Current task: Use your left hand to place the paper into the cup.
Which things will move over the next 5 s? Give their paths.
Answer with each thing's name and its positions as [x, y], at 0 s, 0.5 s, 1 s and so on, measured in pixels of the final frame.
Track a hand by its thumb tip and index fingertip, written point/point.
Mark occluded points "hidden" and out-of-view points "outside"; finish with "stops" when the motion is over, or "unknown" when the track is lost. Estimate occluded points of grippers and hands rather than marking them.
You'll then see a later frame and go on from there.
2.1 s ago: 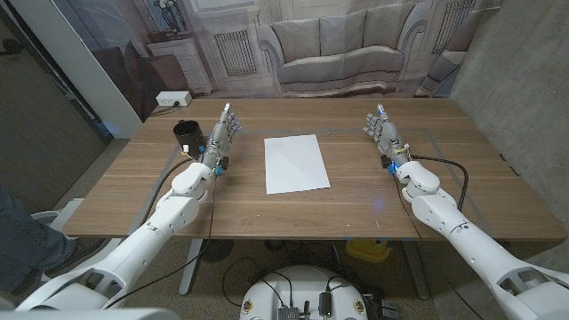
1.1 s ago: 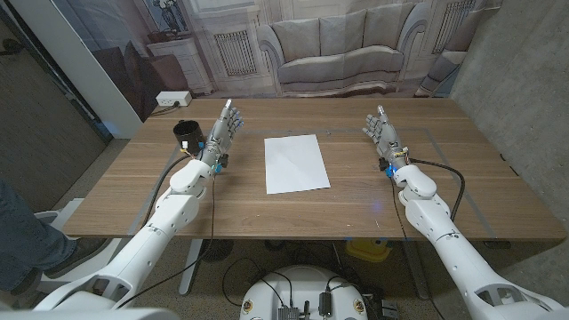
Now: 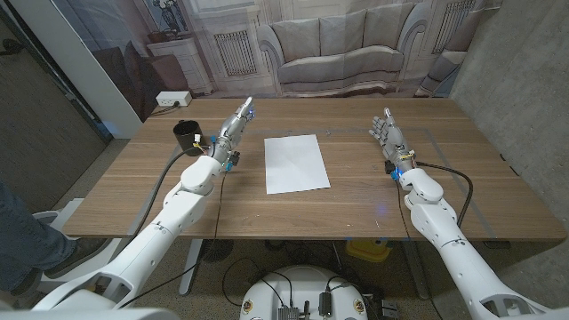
left robot hand: [251, 98]/[252, 105] [257, 99]/[255, 101] [261, 100]/[257, 98] [265, 101]/[260, 95] [268, 105]/[260, 95] [271, 110]/[261, 96] [275, 114]/[262, 96] [282, 117]/[267, 97] [287, 122]/[271, 99] [291, 125]/[276, 103] [295, 129]/[279, 108]

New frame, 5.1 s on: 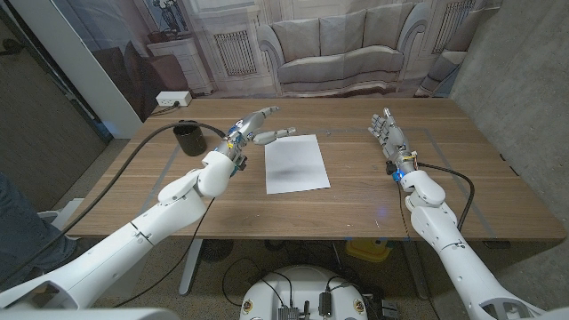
left robot hand: [295, 130]/[279, 108] [297, 135]/[281, 107] [299, 140]/[283, 108] [300, 142]/[284, 115] [301, 145]/[287, 120] [302, 149]/[293, 123] [302, 153]/[295, 126] [303, 158]/[296, 130] [303, 163]/[297, 134] [304, 167]/[299, 138] [304, 172]/[302, 142]

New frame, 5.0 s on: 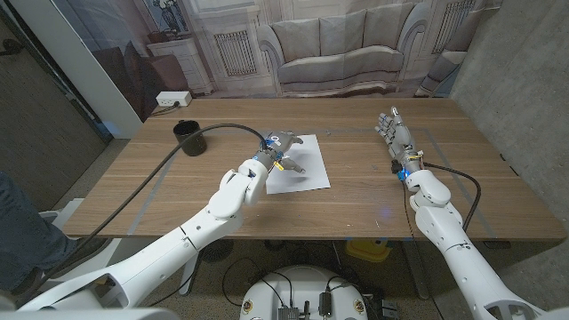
left robot hand: [304, 172]/[302, 142] [306, 175]/[304, 145] [307, 176]/[305, 146] [309, 176]/[306, 147] [310, 176]/[306, 147] [311, 175]/[307, 147] [312, 176]/[307, 147] [312, 177]/[307, 149] [313, 179]/[308, 152] [311, 175]/[308, 153] [307, 170]/[309, 153]

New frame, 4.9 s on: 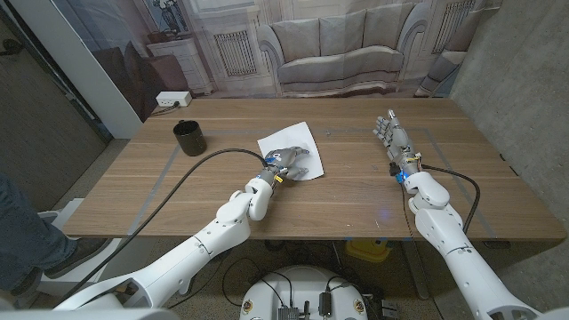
white paper sheet: [293, 155] [290, 153] [289, 152] [291, 153] [291, 151] [289, 148] [287, 144] [287, 140] [286, 136] [284, 132] [282, 128]
left robot hand: [308, 170]/[309, 153] [305, 169]/[308, 152] [303, 167]/[307, 152] [301, 165]/[307, 154] [299, 162]/[305, 152] [297, 159]/[303, 148] [295, 155]/[301, 144] [294, 151]/[300, 141] [292, 147]/[299, 137] [291, 142]/[297, 133] [289, 139]/[295, 129]

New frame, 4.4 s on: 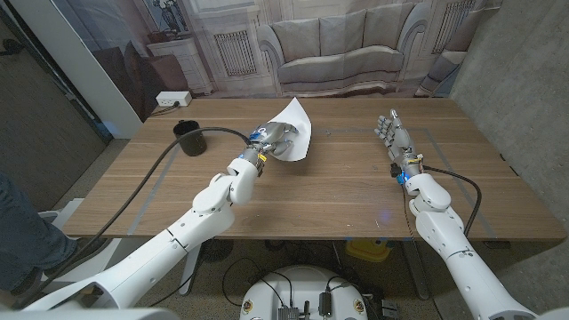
white paper sheet: [284, 132] [283, 129] [281, 125] [276, 123] [268, 123] [262, 123] [255, 122] [248, 119] [241, 117] [233, 115] [225, 114]
left robot hand: [292, 143]/[298, 133] [289, 139]/[296, 130] [287, 136]/[293, 126] [282, 134]/[288, 124] [275, 134]/[281, 123] [268, 133]/[273, 123] [262, 132]/[267, 122] [255, 130]/[260, 119] [247, 128]/[253, 117] [240, 126]/[246, 115] [232, 124]/[238, 114]

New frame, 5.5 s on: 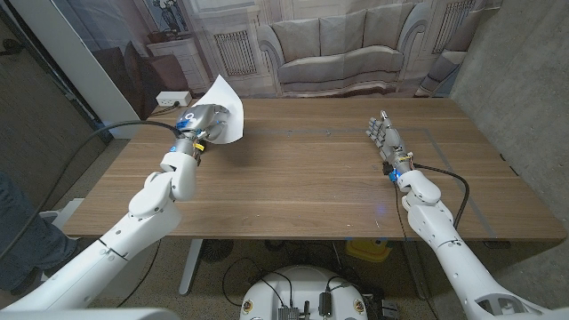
white paper sheet: [216, 112] [205, 110] [194, 109] [184, 107] [175, 104] [171, 101] [174, 101] [179, 105] [182, 108] [168, 122] [147, 135]
left robot hand: [224, 123]/[230, 113] [214, 122]/[220, 112] [204, 120]/[210, 111] [195, 118]/[201, 109] [186, 114]/[191, 106] [181, 111]/[186, 103] [184, 111]/[190, 103] [189, 114]/[194, 106] [192, 117]/[196, 108] [195, 120]/[198, 110] [198, 120]/[201, 110]

